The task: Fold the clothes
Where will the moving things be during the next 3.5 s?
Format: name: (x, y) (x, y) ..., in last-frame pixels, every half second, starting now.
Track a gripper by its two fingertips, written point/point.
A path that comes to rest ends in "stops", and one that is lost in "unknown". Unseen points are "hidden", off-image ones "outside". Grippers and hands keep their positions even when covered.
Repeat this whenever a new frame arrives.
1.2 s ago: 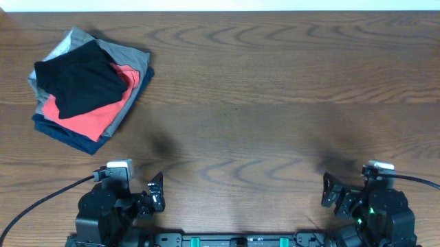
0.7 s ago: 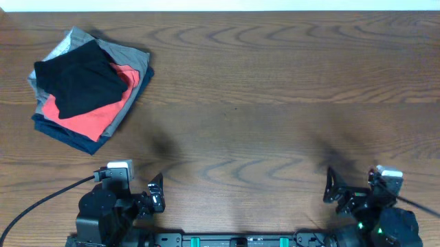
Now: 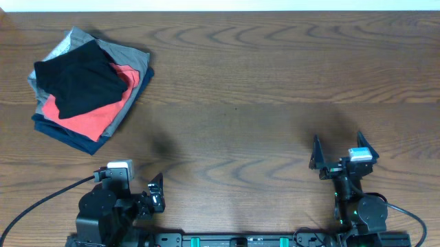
robot's left gripper: (124, 175)/(161, 175) (124, 175)/(161, 175) (124, 175)/(161, 175) (120, 172)/(157, 169) (118, 141)/(153, 137) stops

